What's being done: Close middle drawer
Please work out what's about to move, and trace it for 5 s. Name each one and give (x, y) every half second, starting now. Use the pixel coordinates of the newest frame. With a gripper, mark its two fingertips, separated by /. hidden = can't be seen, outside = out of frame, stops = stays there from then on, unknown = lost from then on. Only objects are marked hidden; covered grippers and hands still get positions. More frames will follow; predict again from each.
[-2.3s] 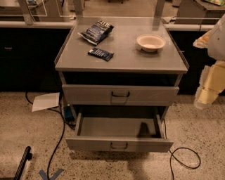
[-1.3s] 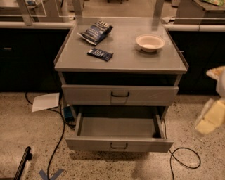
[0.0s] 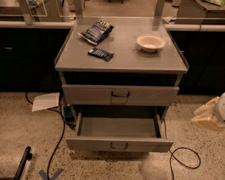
gray drawer with black handle: (119, 129) (119, 129) (119, 129) (119, 129) (119, 129) (119, 129) (119, 129) (119, 129) (119, 129) (119, 126) (119, 122)
robot gripper: (194, 112)/(192, 121) (187, 126)/(186, 131) (175, 137)/(174, 140) (163, 143)/(162, 145) (160, 144)/(159, 146) (157, 146)/(157, 149) (154, 150)/(153, 153) (149, 152)/(149, 154) (144, 147)/(144, 149) (141, 142)/(141, 144) (139, 135)/(139, 137)

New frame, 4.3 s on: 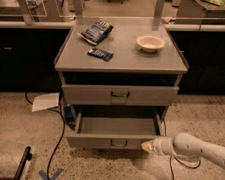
gray drawer with black handle: (119, 127) (119, 123) (119, 120) (119, 118) (119, 116) (119, 112) stops
robot gripper: (142, 144)/(142, 146) (139, 137)/(139, 140) (138, 134)/(138, 136) (137, 132)/(137, 134) (137, 129)/(137, 132) (136, 123)/(136, 125) (136, 123)/(136, 125) (138, 127)/(138, 129) (141, 137)/(141, 139) stops

